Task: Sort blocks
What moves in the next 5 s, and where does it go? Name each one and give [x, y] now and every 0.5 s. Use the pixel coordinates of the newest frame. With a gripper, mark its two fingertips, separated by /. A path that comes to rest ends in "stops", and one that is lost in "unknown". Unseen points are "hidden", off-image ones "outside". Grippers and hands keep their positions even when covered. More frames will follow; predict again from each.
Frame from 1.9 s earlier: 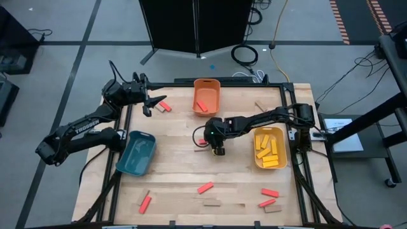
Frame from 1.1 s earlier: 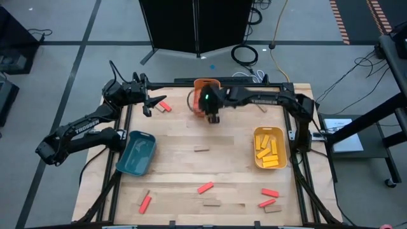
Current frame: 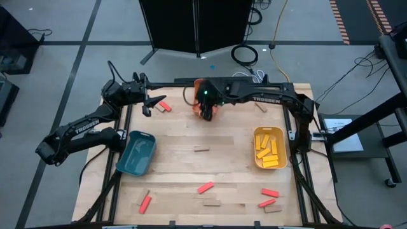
red block: [266, 203] [266, 203] [266, 203] hidden hidden hidden hidden hidden hidden [224, 135] [207, 97]
robot's left gripper: [165, 86]/[166, 96] [164, 85]/[165, 95] [162, 85]/[163, 96] [164, 89]/[164, 100] [172, 85]/[173, 95] [174, 84]/[174, 95] stops
robot's right gripper: [199, 108]/[202, 99] [213, 168]/[218, 161] [255, 204]/[263, 197] [268, 214]/[267, 202] [270, 208]/[268, 197] [269, 206]/[267, 200] [270, 205]/[269, 199] [269, 204]/[268, 200] [258, 193]/[257, 190] [219, 129]/[219, 126] [204, 93]/[205, 91]

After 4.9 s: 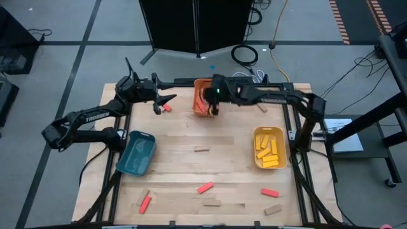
red block: [165, 106] [165, 106] [165, 106] [165, 106] hidden hidden hidden hidden hidden [195, 95] [200, 92]
robot's left gripper: [175, 86]/[176, 95] [174, 86]/[175, 94] [174, 86]/[175, 94] [167, 84]/[172, 90] [169, 101]/[167, 109] [169, 104]/[166, 111] [170, 106]/[167, 113] [169, 107]/[167, 111] [179, 98]/[179, 101] [198, 94]/[198, 97] [202, 89]/[202, 95]
robot's right gripper: [204, 95]/[204, 93] [207, 95]/[208, 91] [204, 94]/[207, 87] [213, 109]/[215, 102] [209, 124]/[211, 117] [209, 136]/[210, 128] [213, 138]/[214, 130] [213, 138]/[214, 130] [216, 138]/[217, 131] [217, 139]/[218, 132] [220, 137]/[222, 130]

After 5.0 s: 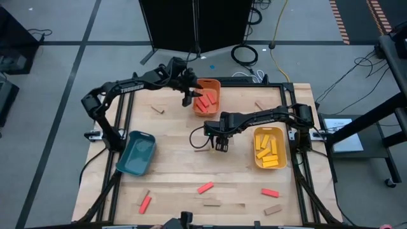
red block: [200, 92] [203, 102] stops
robot's left gripper: [202, 89]/[202, 95] [196, 82]/[197, 91] [175, 104]/[175, 115] [156, 136]/[150, 147] [158, 151]/[151, 162] [170, 160]/[165, 171] [162, 146]/[158, 158] stops
robot's right gripper: [220, 137]/[222, 130] [222, 138]/[224, 131] [227, 148]/[229, 141] [241, 185]/[245, 177] [241, 200]/[245, 192] [206, 192]/[204, 183] [220, 194]/[220, 185] [261, 195]/[264, 186] [269, 195]/[270, 187] stops

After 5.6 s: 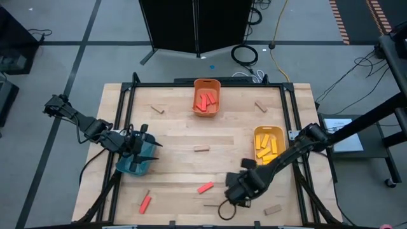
robot's left gripper: [162, 147]/[159, 158] [162, 141]/[160, 153] [152, 119]/[154, 131] [155, 112]/[159, 122] [156, 114]/[160, 124] [156, 114]/[160, 124] [156, 114]/[160, 124] [158, 117]/[160, 127] [159, 132]/[156, 143] [173, 173]/[168, 185] [165, 191]/[165, 203]
robot's right gripper: [242, 185]/[242, 180] [206, 159]/[206, 154] [198, 110]/[199, 106] [201, 86]/[204, 83] [201, 88]/[204, 86] [204, 90]/[208, 87] [199, 96]/[204, 91] [187, 130]/[189, 124] [199, 176]/[199, 167] [202, 188]/[201, 178] [203, 209]/[200, 199]

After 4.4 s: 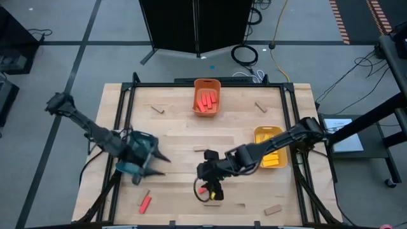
robot's left gripper: [170, 162]/[165, 174] [169, 186]/[169, 198] [148, 200]/[153, 209] [140, 205]/[146, 213] [138, 208]/[145, 215] [139, 207]/[145, 215] [141, 205]/[147, 213] [143, 202]/[147, 208] [149, 198]/[152, 203] [158, 196]/[161, 203] [172, 179]/[174, 187]
robot's right gripper: [201, 187]/[201, 177] [202, 205]/[199, 194] [202, 213]/[199, 203] [200, 210]/[197, 201] [199, 209]/[196, 199] [199, 209]/[196, 199] [199, 209]/[196, 199] [199, 209]/[196, 199] [197, 204]/[194, 195] stops

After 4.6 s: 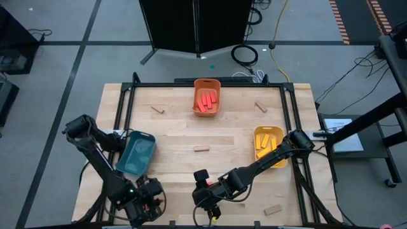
red block: hidden hidden hidden hidden hidden [152, 204] hidden [165, 200] [180, 197] [190, 193] [193, 192]
robot's left gripper: [161, 193]/[164, 200] [175, 178]/[177, 185] [183, 181]/[184, 189] [191, 187]/[191, 195] [153, 199]/[155, 205] [150, 198]/[153, 204] [151, 198]/[154, 205] [161, 199]/[162, 203] [186, 195]/[186, 202] [194, 189]/[195, 196] [196, 190]/[196, 196]
robot's right gripper: [196, 203]/[193, 193] [195, 202]/[192, 192] [201, 196]/[199, 186] [206, 192]/[205, 181] [207, 195]/[206, 185] [207, 195]/[206, 185] [207, 195]/[206, 185] [205, 196]/[204, 185] [192, 196]/[191, 184] [189, 198]/[187, 182] [188, 202]/[185, 187]

